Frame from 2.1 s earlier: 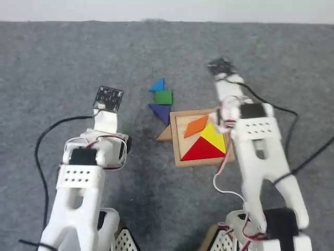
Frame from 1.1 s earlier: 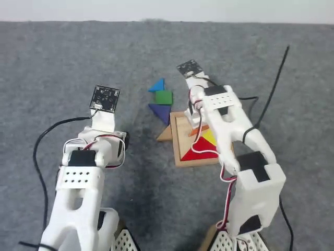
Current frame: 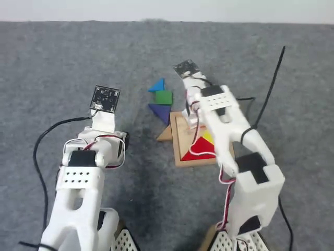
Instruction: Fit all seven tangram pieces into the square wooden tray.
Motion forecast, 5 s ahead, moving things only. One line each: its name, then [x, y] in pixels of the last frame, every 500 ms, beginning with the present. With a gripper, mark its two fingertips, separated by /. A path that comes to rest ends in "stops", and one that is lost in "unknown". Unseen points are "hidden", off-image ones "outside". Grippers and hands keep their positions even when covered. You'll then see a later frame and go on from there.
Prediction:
orange parallelogram: hidden [204, 121] [204, 121] [204, 121] [204, 121] [206, 121] [207, 121] [209, 121] [211, 121] [212, 120] [214, 119]
square wooden tray: [202, 138] [202, 138] [202, 138] [202, 138] [202, 138] [204, 138] [206, 138] [209, 139] [210, 138] [212, 137] [213, 136]
large red triangle: [202, 150] [202, 150] [202, 150] [202, 150] [202, 150] [204, 151] [208, 151] [211, 152] [212, 151] [214, 150] [215, 149]
large yellow triangle: [217, 135] [217, 135] [217, 135] [217, 135] [217, 135] [219, 135] [221, 134] [223, 133] [225, 134] [226, 134] [228, 134]
left gripper: [123, 140]/[113, 139] [123, 140]/[113, 139] [139, 125]/[129, 123] [152, 132]/[141, 126] [165, 138]/[153, 129] [172, 142]/[159, 130] [174, 143]/[159, 131] [177, 145]/[160, 131] [175, 145]/[158, 130] [172, 145]/[157, 129] [170, 145]/[155, 128]
right gripper: [197, 123]/[202, 121] [219, 119]/[224, 118] [230, 127]/[235, 126] [232, 136]/[238, 136] [235, 146]/[240, 145] [236, 150]/[242, 149] [236, 150]/[242, 149] [236, 150]/[242, 149] [240, 149]/[245, 149] [243, 149]/[248, 149] [246, 149]/[251, 149]

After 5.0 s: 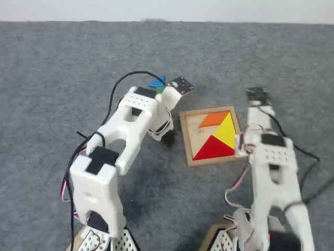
left gripper: [170, 145]/[155, 128] [169, 147]/[155, 129] [169, 147]/[157, 130] [168, 142]/[158, 131] [170, 142]/[160, 132] [174, 144]/[160, 131] [173, 142]/[160, 130] [175, 145]/[161, 132] [173, 143]/[161, 131] [171, 138]/[160, 127] [170, 143]/[160, 130]
right gripper: [246, 149]/[251, 149] [256, 164]/[261, 165] [258, 167]/[263, 168] [258, 167]/[263, 168] [256, 168]/[262, 169] [253, 169]/[258, 169] stops

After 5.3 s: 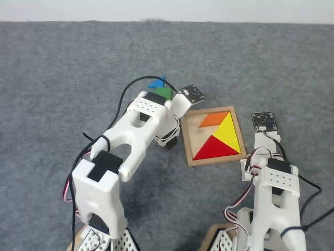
left gripper: [170, 146]/[159, 132] [169, 143]/[161, 133] [181, 125]/[173, 117] [190, 142]/[189, 130] [191, 137]/[194, 126] [190, 128]/[191, 117] [172, 108]/[165, 101] [156, 103]/[145, 99] [141, 133]/[130, 130] [141, 148]/[130, 145] [139, 147]/[129, 144]
right gripper: [253, 169]/[258, 169] [253, 169]/[258, 169] [253, 169]/[258, 169] [253, 169]/[258, 169] [253, 169]/[258, 169] [251, 169]/[257, 169] [245, 169]/[251, 168] [242, 170]/[247, 169] [241, 174]/[246, 173] stops

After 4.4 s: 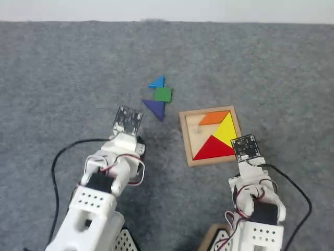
left gripper: [141, 148]/[130, 145] [140, 147]/[130, 144] [139, 156]/[129, 154] [136, 166]/[127, 163] stops

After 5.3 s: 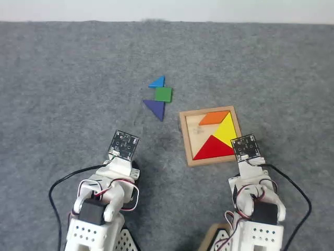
small tan triangle: hidden [263, 106] [256, 123] [255, 126] [255, 126] [255, 126] [255, 126] [255, 126] [255, 126] [255, 126] hidden
right gripper: [241, 176]/[246, 175] [241, 176]/[246, 175] [241, 176]/[246, 175] [241, 176]/[246, 175] [241, 176]/[246, 175] [241, 176]/[246, 175] [241, 176]/[246, 175] [241, 176]/[246, 175] [240, 175]/[246, 174] [240, 171]/[245, 170] [246, 150]/[252, 149]

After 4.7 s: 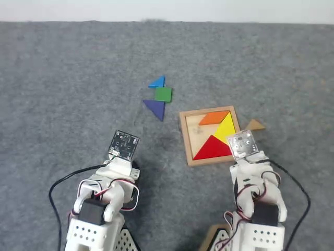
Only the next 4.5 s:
right gripper: [241, 168]/[246, 166] [249, 138]/[256, 137] [248, 115]/[256, 118] [250, 117]/[259, 123] [252, 119]/[262, 128] [250, 118]/[262, 128] [249, 120]/[260, 129] [251, 119]/[261, 130] [255, 115]/[265, 126] [248, 118]/[260, 126]

